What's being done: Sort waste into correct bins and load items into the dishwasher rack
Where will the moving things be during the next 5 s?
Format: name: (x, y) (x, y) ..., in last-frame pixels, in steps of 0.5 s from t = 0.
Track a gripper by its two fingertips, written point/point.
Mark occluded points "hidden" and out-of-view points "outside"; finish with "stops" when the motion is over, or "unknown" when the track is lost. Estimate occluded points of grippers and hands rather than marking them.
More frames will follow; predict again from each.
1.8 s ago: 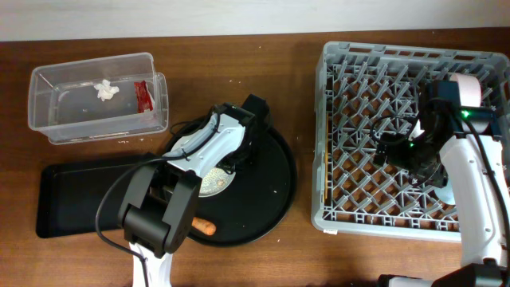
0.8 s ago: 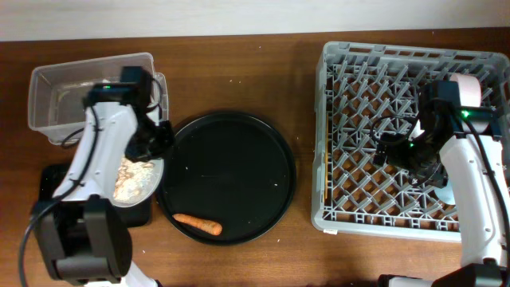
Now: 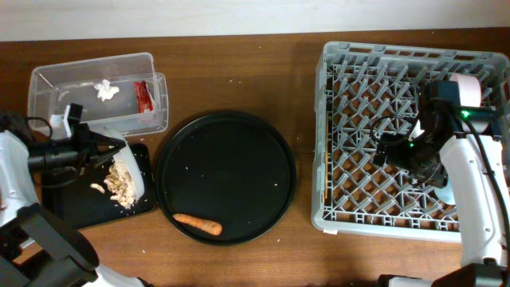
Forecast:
grey plate: (123, 163) (112, 163) (109, 153) (201, 111) (301, 77) (356, 84) (364, 95) (366, 108) (365, 120) stops
robot's left gripper: (126, 143)/(126, 143) (108, 143)/(108, 143) (105, 137)/(105, 137) (173, 123)/(173, 123) (310, 85)/(310, 85) (379, 103)/(379, 103) (376, 112)/(376, 112) (379, 125)/(379, 125) (317, 103)/(336, 110) (222, 159)/(258, 163) (182, 202)/(220, 189)
robot's right gripper: (378, 163)/(420, 178) (378, 162)/(419, 177) (378, 162)/(419, 177) (390, 170)/(432, 186) (445, 192)/(450, 196) (449, 194)/(449, 195) stops

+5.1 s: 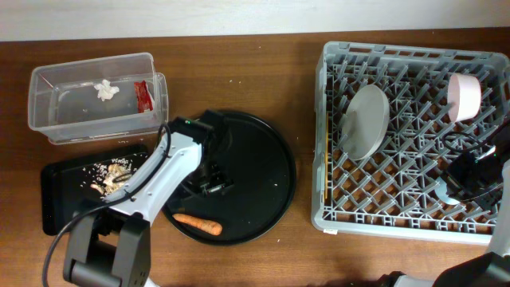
orange carrot: (198, 223) (201, 217) (206, 208) (192, 206) (112, 187) (80, 195) (81, 199) stops
robot's left gripper: (184, 208)/(221, 193) (193, 228)/(226, 212) (202, 214)/(212, 208) (199, 214)/(205, 211) (102, 187)/(106, 181) (81, 200)/(83, 194) (71, 200)/(85, 173) (138, 185)/(176, 172) (132, 189)/(170, 176) (122, 189)/(164, 176) (122, 189)/(164, 176)
robot's right gripper: (449, 193)/(449, 193) (449, 193)/(449, 193) (449, 193)/(449, 193) (449, 193)/(449, 193) (449, 193)/(449, 193) (449, 193)/(449, 193) (444, 188)/(449, 192) (367, 158)/(390, 165) (355, 164)/(395, 165) (365, 178)/(408, 176) (371, 184)/(416, 182)

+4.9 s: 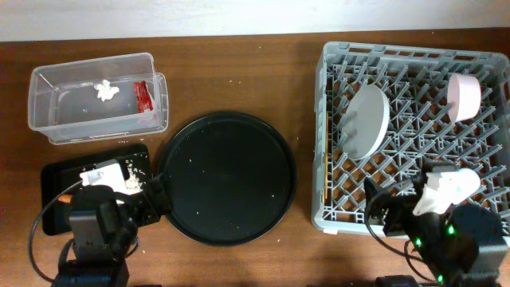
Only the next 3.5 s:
robot's left gripper: (122, 189)/(164, 176) (122, 190)/(164, 177) (123, 190)/(164, 177) (121, 196)/(163, 184) (134, 182)/(177, 181) stops
robot's right gripper: (367, 180)/(411, 178) (364, 169)/(407, 168) (360, 175)/(402, 173) stops

